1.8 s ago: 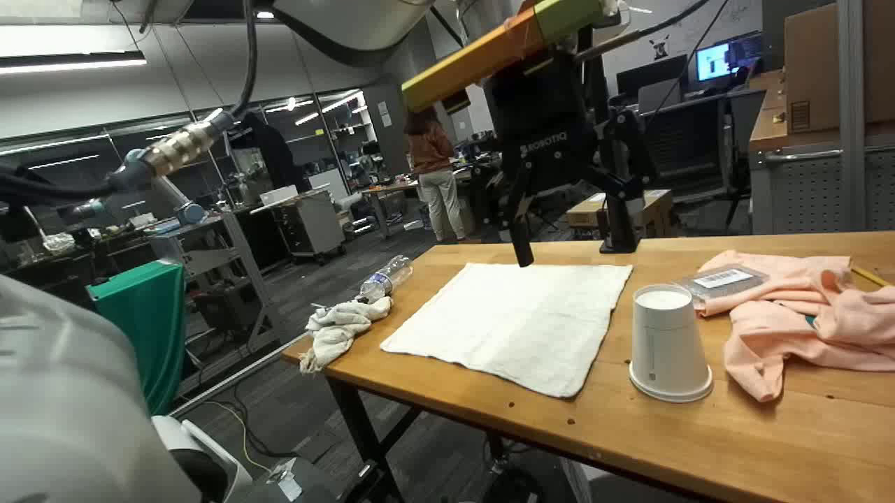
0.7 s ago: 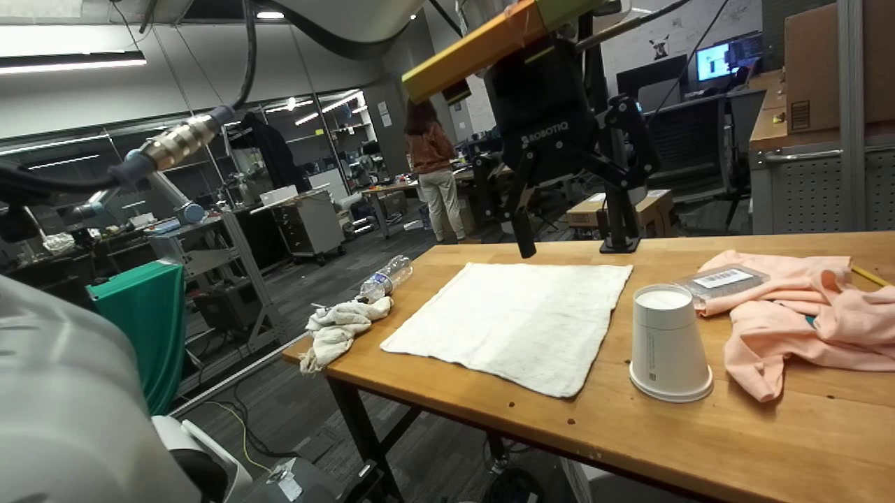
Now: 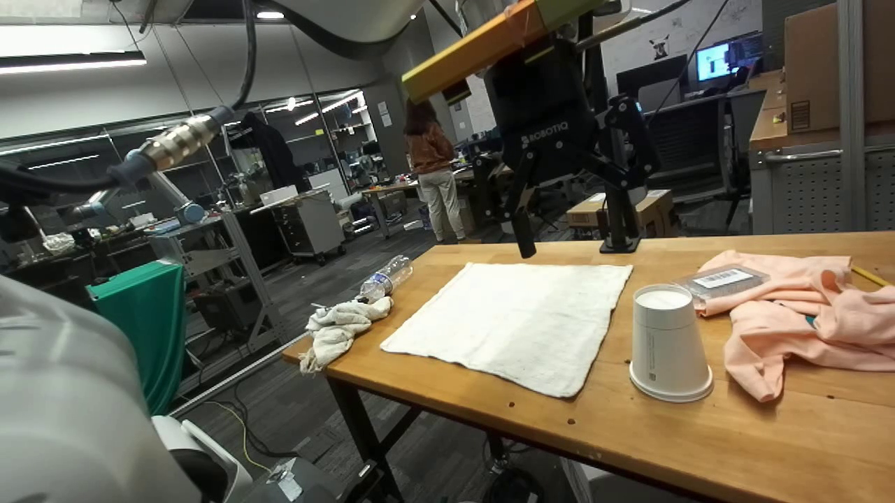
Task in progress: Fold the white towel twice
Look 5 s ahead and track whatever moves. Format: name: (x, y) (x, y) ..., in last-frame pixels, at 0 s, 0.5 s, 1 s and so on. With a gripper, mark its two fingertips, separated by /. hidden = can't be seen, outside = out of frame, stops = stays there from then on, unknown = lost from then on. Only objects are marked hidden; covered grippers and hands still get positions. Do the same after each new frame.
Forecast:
gripper: (637, 234)/(537, 255) (637, 234)/(537, 255) (631, 240)/(535, 258) (590, 255)/(518, 255) (562, 282)/(511, 278) (549, 317)/(511, 310) (567, 336)/(532, 317) (571, 363)/(536, 336) (584, 383)/(545, 352) (584, 397)/(543, 365) (573, 385)/(555, 372)

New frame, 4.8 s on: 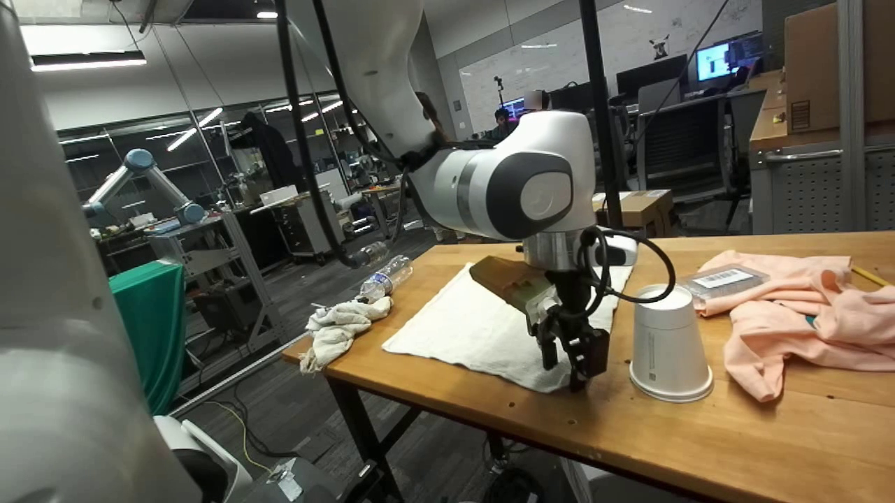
white towel: (516, 320) (515, 322) (514, 323) (511, 321) (505, 314) (499, 307) (496, 301) (493, 295) (492, 290) stops
gripper: (579, 390)/(551, 369) (565, 378)/(562, 376) (561, 384)/(558, 382) (554, 373)/(551, 371) (537, 333)/(534, 332) (515, 295)/(513, 295) (495, 268)/(493, 269) (481, 250)/(480, 251) (480, 245)/(478, 245) (481, 246)/(479, 247) (472, 248)/(471, 248)

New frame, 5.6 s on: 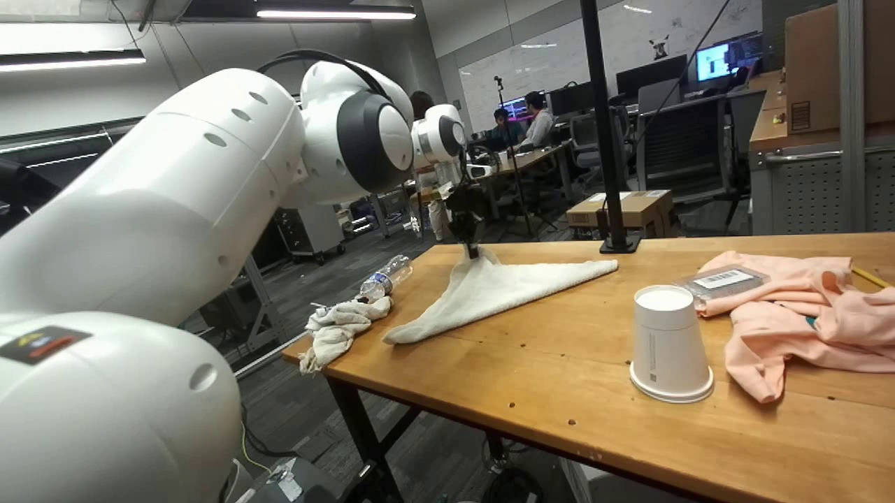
gripper: (475, 258)/(474, 258) (479, 256)/(477, 256) (478, 256)/(462, 255) (516, 247)/(485, 245) (566, 236)/(532, 233) (588, 240)/(553, 238) (618, 244)/(580, 242) (625, 254)/(586, 251) (617, 268)/(578, 264) (607, 269)/(568, 265) (612, 275)/(574, 271)

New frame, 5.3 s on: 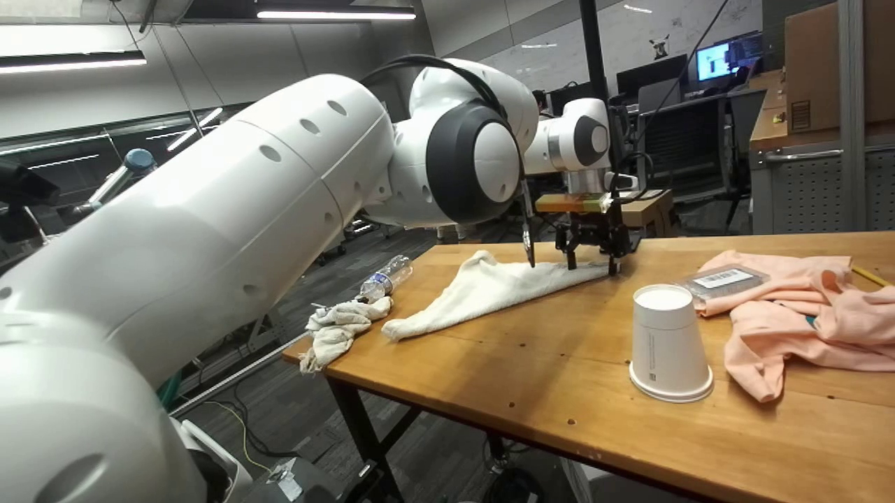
white towel: (488, 288) (488, 288) (488, 288) (487, 287) (485, 285) (480, 287) (474, 290) (469, 293) (463, 295) (456, 298) (449, 301)
gripper: (614, 276)/(575, 271) (601, 277)/(584, 274) (577, 272)/(572, 272) (567, 247)/(563, 248) (555, 227)/(550, 228) (530, 231)/(526, 231) (501, 233)/(497, 233) (477, 250)/(473, 251) (450, 264)/(447, 264) (430, 274)/(427, 274) (427, 279)/(424, 278)

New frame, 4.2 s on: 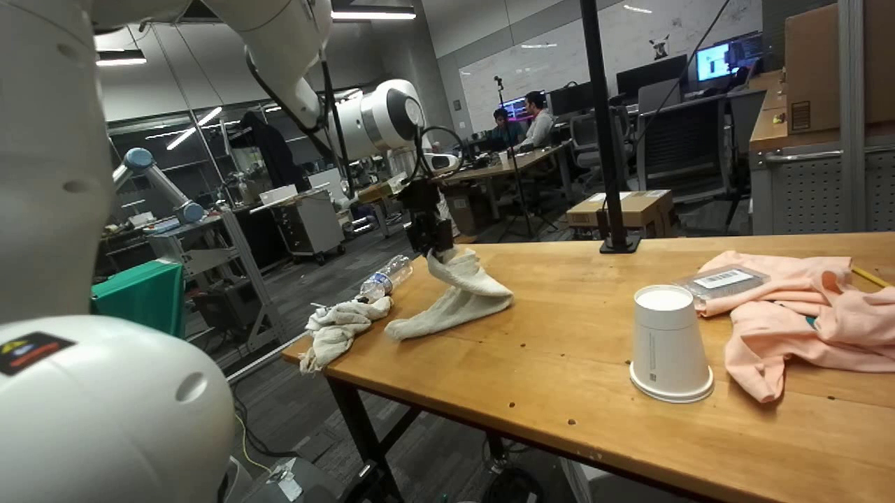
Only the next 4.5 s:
white towel: (460, 296) (453, 299) (446, 302) (437, 306) (403, 322) (386, 328) (379, 333) stops
gripper: (440, 269)/(437, 269) (427, 276)/(424, 276) (426, 284)/(423, 283) (408, 304)/(406, 303) (370, 335)/(369, 333) (350, 348)/(346, 336) (343, 355)/(339, 337) (364, 317)/(356, 304) (366, 256)/(358, 248) (367, 258)/(359, 249)

